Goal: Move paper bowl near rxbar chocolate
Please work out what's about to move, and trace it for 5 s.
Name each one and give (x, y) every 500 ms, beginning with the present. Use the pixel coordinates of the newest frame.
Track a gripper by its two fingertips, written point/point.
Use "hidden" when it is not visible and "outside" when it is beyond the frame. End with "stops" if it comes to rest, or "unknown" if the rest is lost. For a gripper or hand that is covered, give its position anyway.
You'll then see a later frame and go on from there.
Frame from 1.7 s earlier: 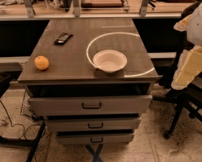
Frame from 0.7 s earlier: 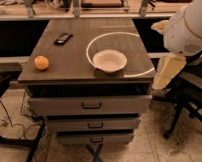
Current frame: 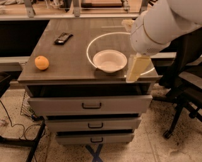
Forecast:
white paper bowl: (110, 61) (110, 61) (110, 61) (110, 61) (110, 61) (110, 61) (110, 61) (111, 59) (113, 52) (117, 50) (117, 51)
robot gripper with yellow fingers: (122, 22)/(129, 81) (122, 26)/(128, 84) (113, 36)/(118, 91) (103, 47)/(107, 96) (97, 52)/(102, 97) (104, 53)/(110, 96) (115, 51)/(121, 93) (117, 54)/(122, 81) (118, 60)/(121, 69) (118, 62)/(119, 65) (118, 62)/(119, 66)

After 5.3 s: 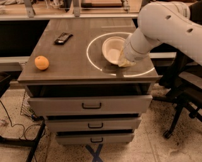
white paper bowl: (117, 51) (116, 51) (115, 52) (114, 52) (114, 52) (114, 52) (114, 52) (114, 51) (114, 51) (110, 49) (103, 40)
robot gripper with yellow fingers: (118, 62)/(119, 66) (118, 62)/(119, 66) (118, 52)/(122, 75) (117, 41)/(125, 82) (116, 40)/(124, 77) (115, 39)/(122, 73) (114, 49)/(117, 65) (114, 54)/(116, 64) (113, 59)/(114, 63) (109, 57)/(111, 61) (104, 45)/(105, 51)

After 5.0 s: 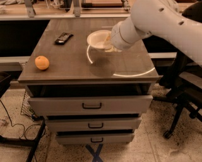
white paper bowl: (103, 40) (87, 27) (72, 22) (63, 25) (63, 36) (67, 33) stops
robot gripper with yellow fingers: (104, 45)/(105, 51) (90, 32)/(92, 39) (76, 26)/(79, 33) (67, 27)/(70, 34) (66, 38)/(69, 43) (70, 41)/(74, 46) stops

